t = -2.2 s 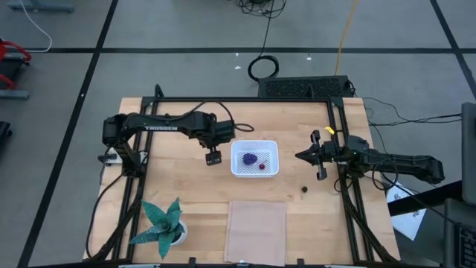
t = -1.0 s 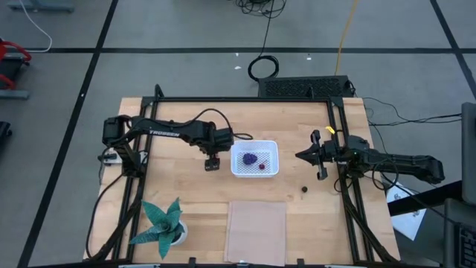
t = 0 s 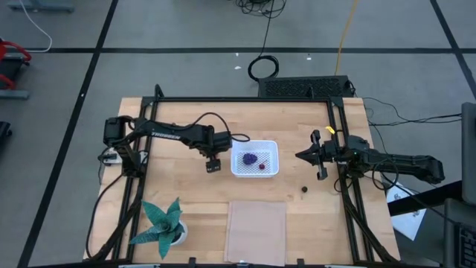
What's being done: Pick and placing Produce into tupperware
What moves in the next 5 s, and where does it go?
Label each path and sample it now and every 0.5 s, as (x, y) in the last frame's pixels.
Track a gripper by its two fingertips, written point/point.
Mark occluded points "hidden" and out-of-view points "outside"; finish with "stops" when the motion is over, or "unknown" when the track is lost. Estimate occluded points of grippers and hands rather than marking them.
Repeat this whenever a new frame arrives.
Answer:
red strawberry: hidden hidden hidden hidden hidden hidden hidden (206, 134) (211, 134) (229, 145) (248, 156)
robot's left gripper: (214, 146)/(216, 162) (214, 149)/(216, 164) (214, 148)/(216, 160) (215, 151)/(215, 157) (213, 149)/(213, 155) (207, 138)/(208, 144) (204, 131)/(205, 138) (206, 132)/(207, 139) (211, 132)/(212, 138) (229, 144)/(230, 151) (250, 151)/(249, 158)

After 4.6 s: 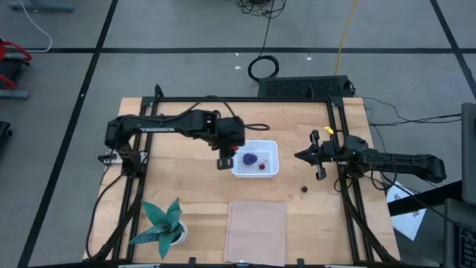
red strawberry: (234, 147) (251, 158) (256, 169) (256, 161) (255, 157) (253, 157) (253, 158) (259, 155) stops
purple grape bunch: (249, 159) (249, 159) hidden hidden hidden hidden hidden (244, 154) stops
robot's left gripper: (235, 145)/(235, 152) (251, 157)/(250, 163) (258, 167)/(256, 174) (259, 163)/(256, 169) (258, 157)/(256, 162) (254, 157)/(252, 163) (253, 158)/(251, 163) (262, 153)/(260, 158) (261, 156)/(258, 161) stops

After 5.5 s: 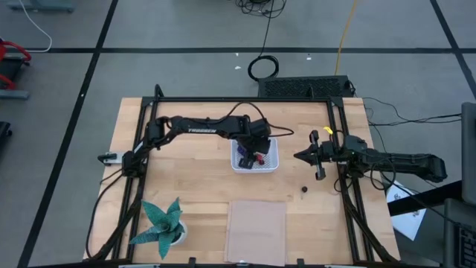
robot's left gripper: (262, 151)/(258, 160) (261, 154)/(261, 154) (261, 144)/(260, 145) (237, 122)/(237, 122) (210, 130)/(210, 130) (203, 134)/(203, 134) (202, 134)/(202, 134) (202, 142)/(202, 142) (200, 143)/(200, 143) (192, 145)/(192, 145) (189, 148)/(189, 148)

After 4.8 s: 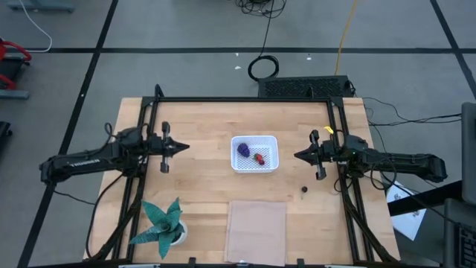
robot's right gripper: (295, 155)/(295, 155) (295, 155)/(295, 155) (295, 155)/(295, 155) (295, 155)/(295, 155) (295, 155)/(295, 155) (297, 151)/(297, 151) (293, 150)/(293, 150) (293, 166)/(293, 166) (300, 174)/(300, 174) (301, 182)/(301, 182) (303, 184)/(303, 184)

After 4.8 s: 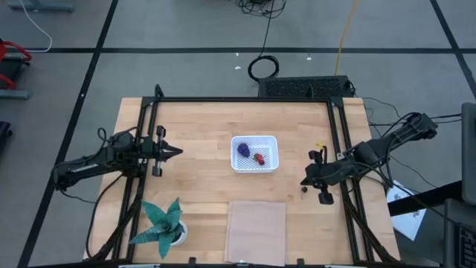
robot's right gripper: (302, 184)/(302, 184) (306, 182)/(306, 182) (309, 182)/(309, 182) (313, 183)/(313, 183) (312, 173)/(312, 173) (310, 170)/(310, 170) (311, 172)/(311, 172) stops

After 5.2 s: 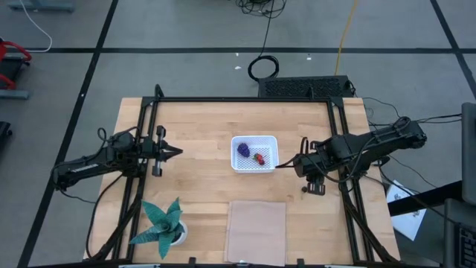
robot's right gripper: (310, 176)/(310, 169) (310, 176)/(310, 169) (305, 178)/(306, 170) (311, 182)/(311, 175) (307, 185)/(306, 179) (303, 191)/(301, 184) stops

